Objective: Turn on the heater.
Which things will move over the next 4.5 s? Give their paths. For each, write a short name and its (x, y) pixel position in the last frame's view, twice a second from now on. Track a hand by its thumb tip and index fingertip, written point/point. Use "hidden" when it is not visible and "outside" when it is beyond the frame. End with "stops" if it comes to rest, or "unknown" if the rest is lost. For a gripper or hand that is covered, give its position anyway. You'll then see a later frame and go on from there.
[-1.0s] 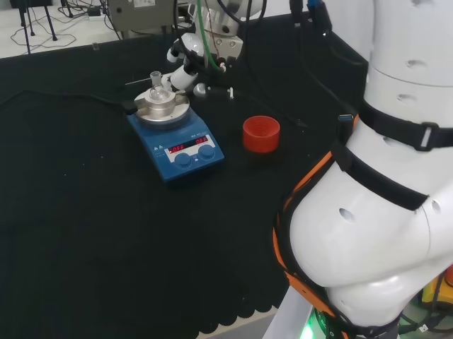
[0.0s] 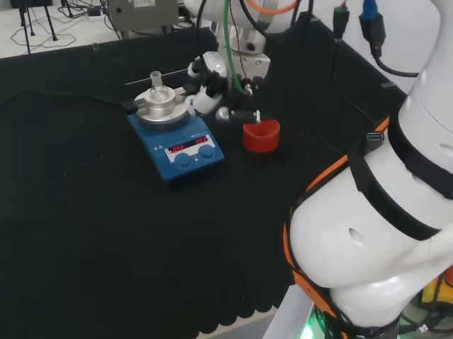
five-fingered robot hand: (190, 106)/(193, 73) (207, 133)/(202, 98) (207, 143)/(197, 113) (207, 153)/(193, 128) (207, 163)/(188, 143) (206, 169)/(187, 153) (206, 170)/(186, 155) (205, 169)/(185, 154) stops

